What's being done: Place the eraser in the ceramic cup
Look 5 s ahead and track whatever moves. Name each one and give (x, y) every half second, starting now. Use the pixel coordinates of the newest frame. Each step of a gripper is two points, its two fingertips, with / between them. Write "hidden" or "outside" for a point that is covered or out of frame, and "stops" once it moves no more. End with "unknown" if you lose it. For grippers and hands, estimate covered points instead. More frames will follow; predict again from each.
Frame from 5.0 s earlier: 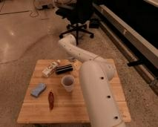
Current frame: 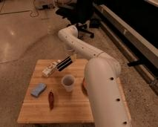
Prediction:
black eraser with white stripes: (65, 63) (66, 64) (67, 65) (68, 66) (69, 66) (70, 67) (71, 67) (70, 65) (66, 59) (67, 61) (67, 63)
robot's right gripper: (73, 63)/(66, 56) (71, 61)/(68, 58) (71, 61)/(67, 58) (72, 61)/(68, 57) (74, 63)/(71, 59) (75, 65)/(71, 61) (78, 64)/(74, 60) (75, 60)/(74, 59) (70, 52)/(69, 51) (68, 53)/(67, 53) (73, 56)/(72, 56)

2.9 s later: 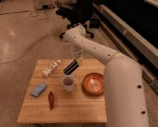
black eraser with white stripes: (71, 67) (71, 67) (66, 59) (67, 60) (67, 62) (68, 64) (70, 66) (71, 69) (72, 71) stops
robot's right gripper: (77, 64)/(74, 60) (76, 61)/(75, 60) (71, 53)/(70, 52) (68, 53)/(67, 52) (72, 56)/(71, 55) (77, 59)/(76, 58) (78, 64)/(78, 63) (80, 66)/(76, 62) stops

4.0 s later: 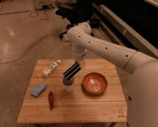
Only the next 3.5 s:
black eraser with white stripes: (72, 71) (72, 71) (72, 70) (72, 71) (71, 72) (72, 73) (74, 74) (74, 75)
robot's right gripper: (79, 67)/(75, 63) (80, 66)/(75, 62) (79, 66)/(75, 62) (78, 65)/(76, 64) (76, 65)/(76, 65) (79, 67)/(77, 65) (84, 71)/(76, 64) (85, 74)/(73, 63)

